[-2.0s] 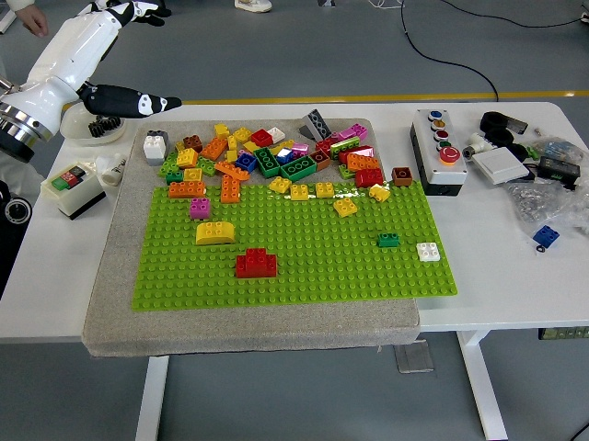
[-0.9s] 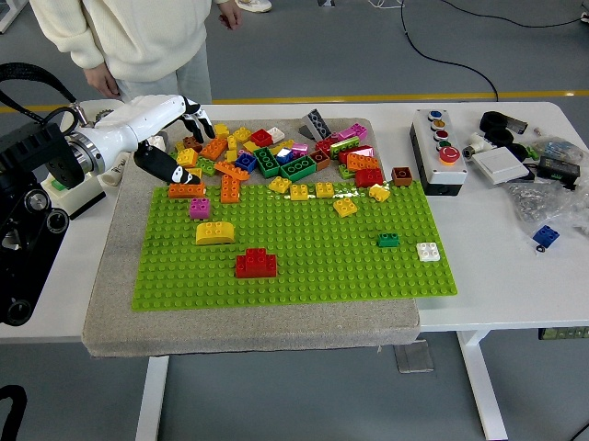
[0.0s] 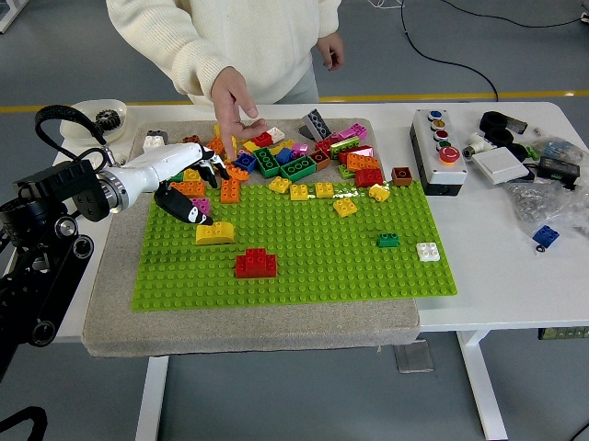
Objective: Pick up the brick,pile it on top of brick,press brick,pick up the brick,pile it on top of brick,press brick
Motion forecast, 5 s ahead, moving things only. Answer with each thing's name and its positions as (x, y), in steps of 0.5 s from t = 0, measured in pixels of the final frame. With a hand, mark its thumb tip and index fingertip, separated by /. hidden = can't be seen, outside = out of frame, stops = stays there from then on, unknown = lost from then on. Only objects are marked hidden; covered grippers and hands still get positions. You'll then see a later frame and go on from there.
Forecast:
white and black robot hand: (212, 222)/(215, 186) (211, 222)/(214, 186) (215, 231)/(216, 197) (219, 241)/(219, 209) (220, 243)/(223, 205) (222, 242)/(227, 201) (225, 243)/(230, 204) (227, 245)/(232, 208) (228, 240)/(232, 204) (226, 225)/(228, 189) (224, 218)/(227, 181)
human hand on the left: (254, 114)/(231, 158) (235, 78)/(232, 95) (211, 103)/(180, 104) (208, 111)/(179, 110) (208, 111)/(179, 110) (208, 111)/(179, 110) (208, 111)/(179, 110) (208, 111)/(179, 110) (208, 108)/(182, 110) (209, 123)/(188, 131) (233, 200)/(209, 215)
human hand on the right: (328, 64)/(335, 68) (387, 98)/(406, 102) (424, 107)/(453, 107) stops

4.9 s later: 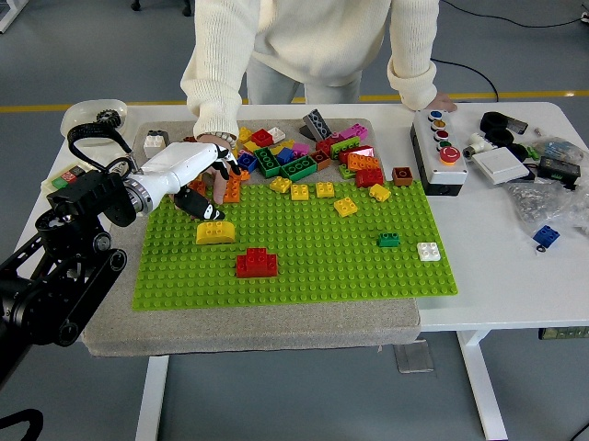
pink square brick: hidden (281, 198) (285, 210) (288, 217) stops
white and black robot hand: (224, 216)/(226, 179) (225, 227)/(229, 190) (221, 238)/(226, 203) (217, 245)/(222, 212) (213, 248)/(218, 216) (212, 248)/(216, 217) (212, 250)/(214, 221) (213, 248)/(213, 221) (212, 248)/(212, 223) stops
human hand on the left: (218, 202)/(194, 217) (293, 194)/(270, 206) (290, 120)/(275, 137) (251, 86)/(235, 100) (195, 107)/(168, 110) stops

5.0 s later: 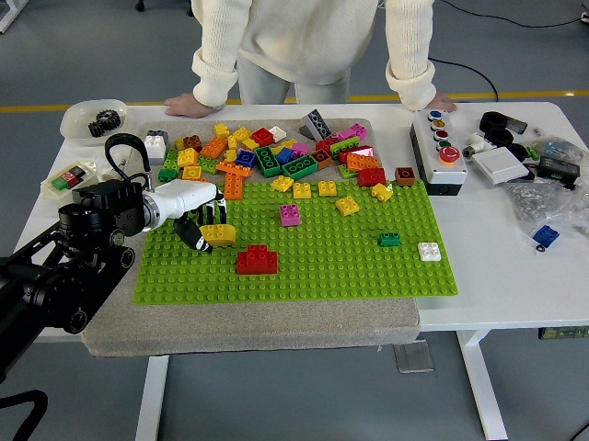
white and black robot hand: (211, 250)/(210, 225) (211, 246)/(209, 223) (211, 249)/(209, 225) (211, 247)/(209, 222) (210, 245)/(207, 220) (211, 250)/(209, 224) (213, 248)/(213, 223) (215, 246)/(216, 222) (214, 244)/(214, 220) stops

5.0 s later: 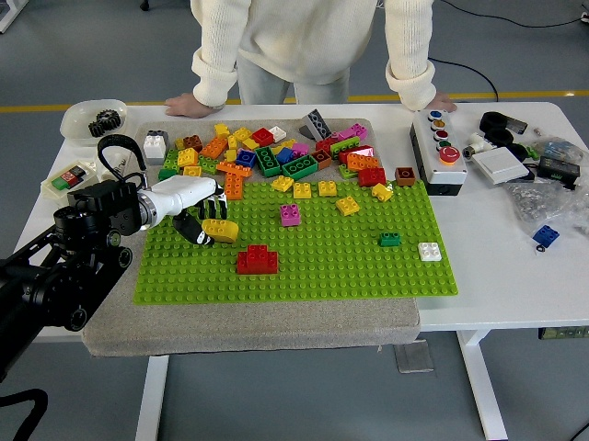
white and black robot hand: (213, 242)/(212, 219) (211, 242)/(210, 220) (209, 234)/(207, 212) (214, 243)/(216, 221) (221, 240)/(225, 207) (234, 238)/(235, 205) (232, 239)/(234, 209) (226, 241)/(228, 210) (221, 242)/(223, 213) (219, 244)/(220, 216) (220, 245)/(220, 219)

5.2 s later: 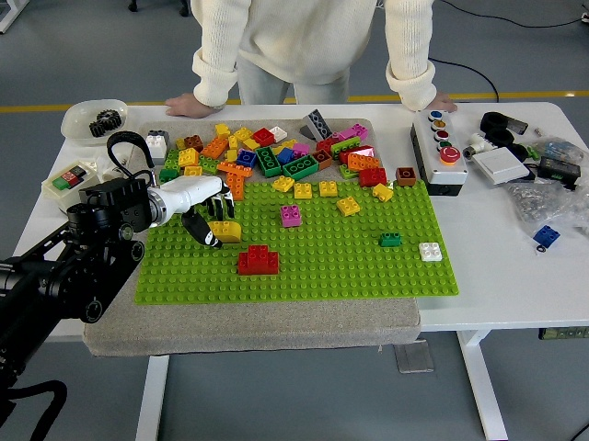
yellow curved brick: (222, 232) (222, 229) (222, 228) (221, 230) (219, 230) (216, 227) (212, 224) (209, 218) (208, 212) stops
white and black robot hand: (221, 245)/(220, 220) (222, 241)/(219, 217) (221, 241)/(218, 217) (220, 243)/(217, 219) (218, 243)/(215, 219) (216, 239)/(212, 215) (212, 236)/(208, 211) (208, 230)/(205, 206) (208, 225)/(204, 200) stops

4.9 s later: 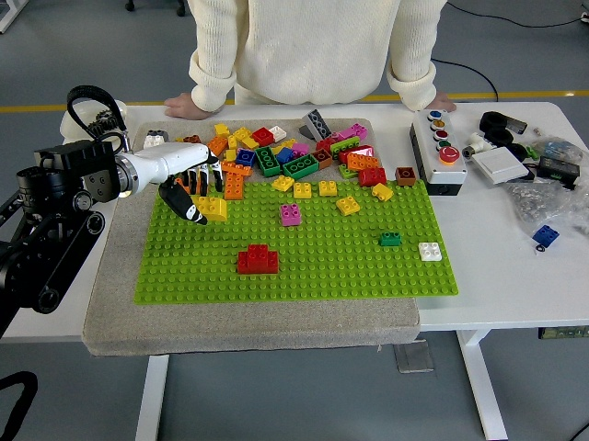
yellow curved brick: (208, 209) (212, 214) (222, 216) (228, 220) (237, 227) (245, 234) (249, 238) (252, 233) (256, 235) (259, 240) (260, 241)
white and black robot hand: (206, 222)/(203, 197) (209, 228)/(206, 201) (218, 230)/(216, 203) (225, 234)/(223, 208) (233, 242)/(231, 214) (241, 248)/(240, 221) (246, 252)/(244, 225) (249, 247)/(247, 220) (254, 249)/(251, 222) (257, 253)/(254, 227) (258, 255)/(255, 229)

